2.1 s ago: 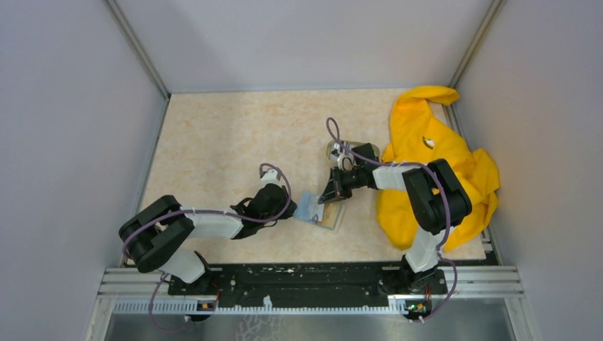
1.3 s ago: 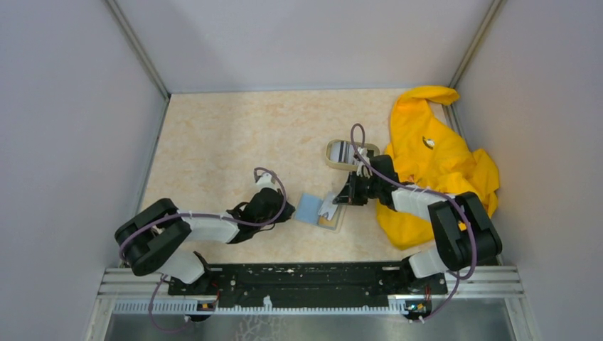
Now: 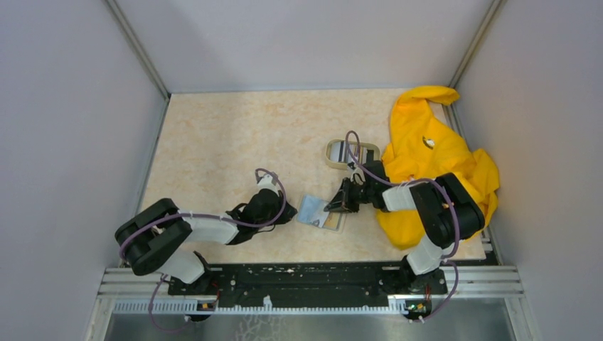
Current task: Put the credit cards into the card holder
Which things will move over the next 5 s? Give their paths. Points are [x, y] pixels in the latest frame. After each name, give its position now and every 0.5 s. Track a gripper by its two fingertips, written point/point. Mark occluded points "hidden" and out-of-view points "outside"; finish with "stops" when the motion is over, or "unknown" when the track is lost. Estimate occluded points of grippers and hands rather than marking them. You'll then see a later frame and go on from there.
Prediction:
robot's left gripper: [295, 211]/[296, 211] [292, 213]/[296, 213] [302, 216]/[307, 217] [333, 215]/[336, 215] [329, 214]/[332, 215] [321, 212]/[327, 213] [318, 211]/[326, 213] [306, 211]/[318, 217] [287, 209]/[295, 211] [293, 212]/[301, 213] [297, 215]/[308, 216]
robot's right gripper: [325, 209]/[325, 209] [321, 207]/[323, 207] [320, 206]/[322, 207] [320, 206]/[322, 207] [320, 206]/[322, 207] [319, 205]/[322, 207] [319, 202]/[324, 203] [326, 188]/[331, 184] [319, 238]/[319, 238] [328, 237]/[328, 237] [330, 226]/[330, 225]

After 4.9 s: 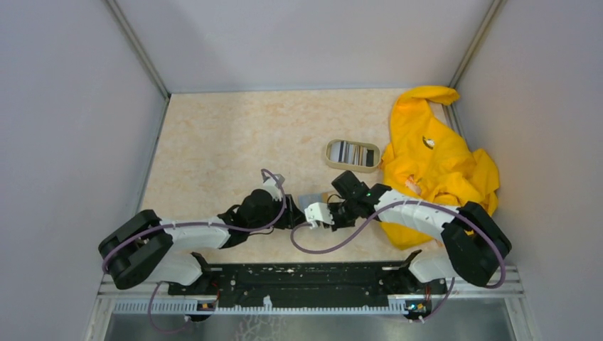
pale credit card: hidden [314, 208] [314, 208] [314, 208] [315, 207] [316, 206] [320, 204] hidden [331, 203] stops
robot's left gripper: [296, 216]/[307, 217] [298, 208]/[306, 208] [300, 208]/[308, 208] [302, 211]/[310, 211] [303, 211]/[311, 210] [308, 211]/[314, 211] [317, 208]/[324, 208] [325, 208]/[334, 210] [322, 197]/[331, 203] [287, 191]/[304, 202] [279, 206]/[294, 215]
robot's right gripper: [332, 224]/[331, 223] [314, 203]/[314, 203] [315, 201]/[315, 201] [320, 205]/[320, 205] [320, 205]/[320, 205] [321, 205]/[321, 205] [328, 192]/[328, 191] [334, 183]/[334, 183] [343, 166]/[347, 161] [341, 147]/[359, 139] [353, 152]/[369, 155]

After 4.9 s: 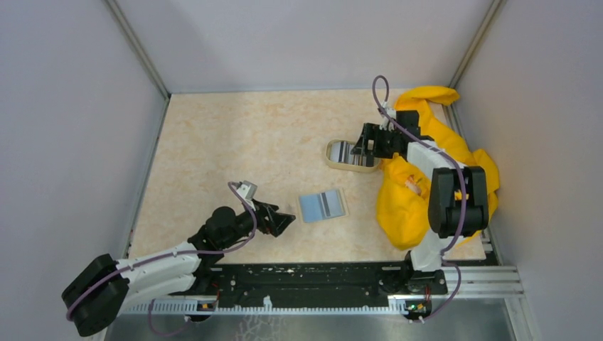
robot's right gripper: [352, 152]/[369, 153] [351, 145]/[368, 150] [349, 146]/[367, 154] [345, 146]/[363, 155] [342, 147]/[357, 156] [341, 150]/[353, 158] [342, 150]/[352, 158] [351, 148]/[358, 156] [357, 155]/[361, 159] [361, 157]/[363, 159] [363, 158]/[364, 159]

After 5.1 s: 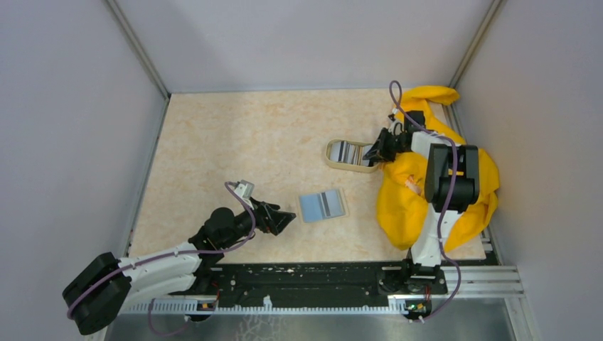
grey credit card with black stripe: [367, 155] [371, 154] [370, 135] [336, 176] [319, 201] [319, 204] [319, 205] [317, 206] stops
robot's left gripper: [280, 206]/[294, 214] [280, 206]/[294, 214] [284, 203]/[296, 213] [296, 204]/[303, 219] [303, 194]/[310, 208] [314, 198]/[317, 205] [317, 206]/[317, 206] [316, 206]/[316, 206] [300, 205]/[300, 205] [306, 206]/[306, 206] [309, 203]/[309, 203]
robot's right gripper: [364, 158]/[365, 159] [370, 155]/[371, 155] [371, 136]/[371, 136] [331, 181]/[331, 180] [322, 205]/[322, 205] [322, 208]/[322, 208] [321, 208]/[321, 208] [321, 210]/[321, 209] [326, 202]/[327, 187] [335, 204]/[336, 197] [339, 204]/[341, 198]

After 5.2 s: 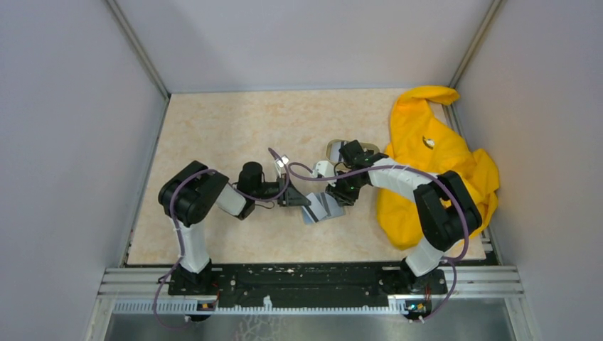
robot's right gripper: [339, 204]/[341, 198] [340, 204]/[341, 198] [340, 204]/[341, 198] [340, 204]/[341, 198] [339, 204]/[341, 198] [339, 204]/[341, 197] [339, 204]/[340, 197] [339, 204]/[340, 197] [324, 197]/[324, 188] [305, 207]/[305, 206] [309, 201]/[309, 201]

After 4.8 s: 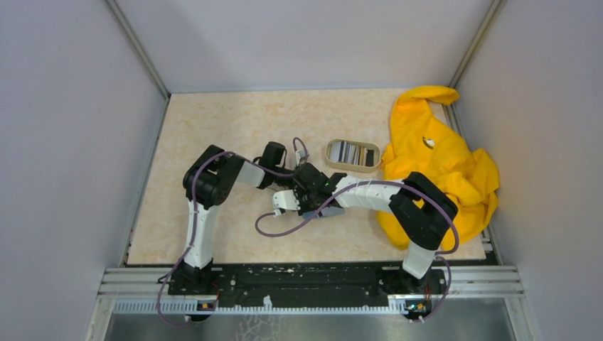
robot's left gripper: [318, 199]/[319, 199] [318, 200]/[319, 198] [318, 199]/[320, 197] [314, 184]/[316, 183] [282, 178]/[291, 189] [254, 184]/[268, 194] [260, 197]/[273, 202] [269, 193]/[283, 194] stops
robot's right gripper: [307, 202]/[307, 202] [313, 201]/[313, 201] [325, 199]/[325, 199] [327, 198]/[327, 195] [341, 180]/[346, 164] [348, 153]/[362, 132] [353, 138]/[366, 130] [357, 143]/[375, 147] [350, 147]/[368, 153] [348, 149]/[366, 156] [346, 150]/[356, 157]

